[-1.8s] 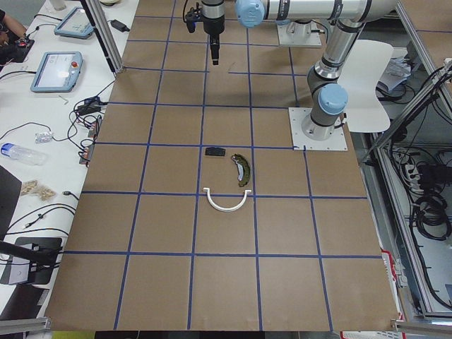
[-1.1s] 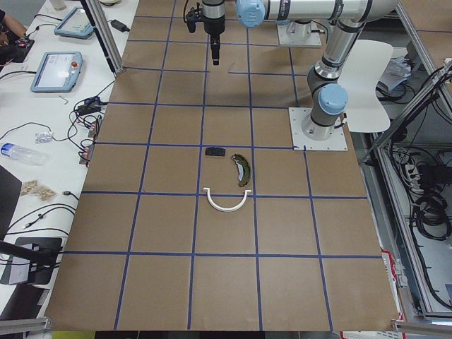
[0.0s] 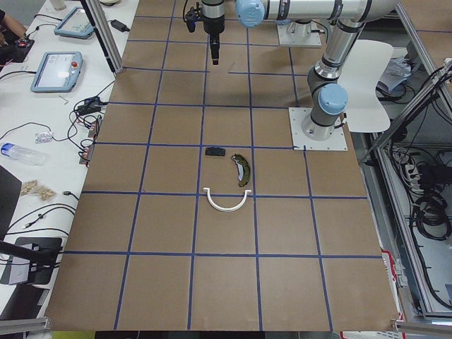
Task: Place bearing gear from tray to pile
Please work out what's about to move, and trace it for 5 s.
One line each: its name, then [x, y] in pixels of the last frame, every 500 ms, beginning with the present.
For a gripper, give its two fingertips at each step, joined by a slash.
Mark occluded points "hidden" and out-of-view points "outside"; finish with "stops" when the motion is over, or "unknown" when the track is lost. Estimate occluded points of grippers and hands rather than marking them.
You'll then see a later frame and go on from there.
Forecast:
small black bearing gear: hidden hidden hidden hidden [214, 68] [214, 77] stops
robot's left gripper: [216, 65]/[216, 51] [216, 65]/[216, 51] [216, 65]/[216, 50] [216, 64]/[216, 50] [216, 64]/[216, 50] [216, 65]/[216, 50] [212, 69]/[211, 55] [205, 72]/[205, 59] [207, 74]/[209, 62] [210, 81]/[212, 69] [214, 84]/[216, 74]
robot's right gripper: outside outside [207, 4]/[205, 3] [202, 36]/[201, 34] [214, 68]/[213, 66] [218, 77]/[218, 73] [207, 58]/[206, 48] [201, 13]/[196, 5] outside outside outside

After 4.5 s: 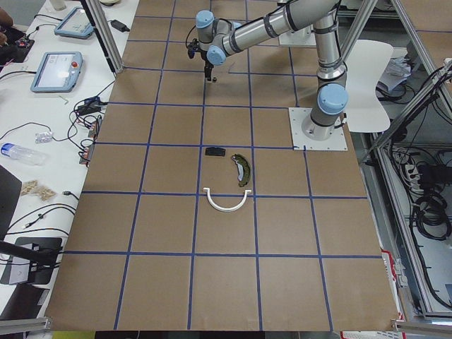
small black bearing gear: [214, 79] [214, 79] [214, 79] [210, 81] [204, 84] [197, 87] [201, 109] [206, 133] [210, 158] [213, 163] [215, 165]
small black bearing gear: hidden hidden hidden hidden hidden hidden hidden hidden [213, 28] [217, 51] [223, 77]
robot's left gripper: [210, 81]/[212, 69] [214, 84]/[216, 74] [215, 85]/[217, 77] [215, 84]/[216, 79] [212, 80]/[213, 77] [199, 88]/[200, 84] [199, 125]/[200, 121] [207, 157]/[207, 153] [212, 163]/[212, 159] [215, 167]/[216, 162] [216, 168]/[216, 163]
robot's right gripper: outside outside outside outside outside outside outside outside [212, 25]/[212, 23] [215, 61]/[215, 59] [224, 78]/[223, 75]

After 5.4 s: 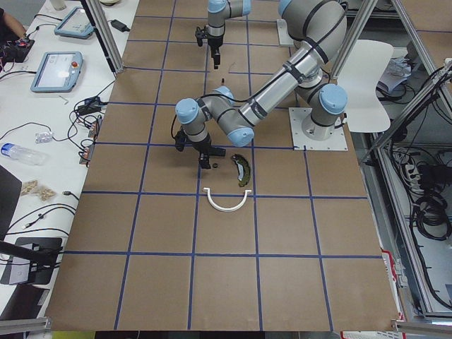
small black bearing gear: [222, 80] hidden [222, 80] [222, 80] [223, 80] [224, 81] [224, 82] [215, 82] [203, 82] [201, 113] [200, 150]
robot's left gripper: [209, 168]/[211, 152] [193, 127]/[195, 113] [203, 88]/[205, 76] [218, 81]/[219, 69] [226, 85]/[225, 73] [226, 86]/[225, 76] [226, 86]/[225, 79] [223, 83]/[223, 80] [205, 83]/[204, 79] [197, 116]/[197, 113] [205, 153]/[205, 149]
robot's right gripper: [217, 71]/[215, 61] [204, 20]/[202, 10] outside outside outside stops

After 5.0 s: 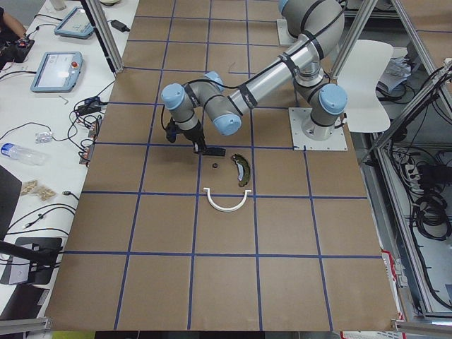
small black bearing gear: [200, 151] [204, 160] [207, 169] stops
robot's left gripper: [205, 154]/[205, 150] [206, 169]/[206, 165] [209, 173]/[210, 168] [212, 172]/[213, 168] [215, 172]/[216, 165] [209, 169]/[212, 151] [192, 137]/[198, 119] [190, 97]/[195, 81] [204, 77]/[208, 63] [219, 69]/[222, 55] [223, 68]/[225, 54]

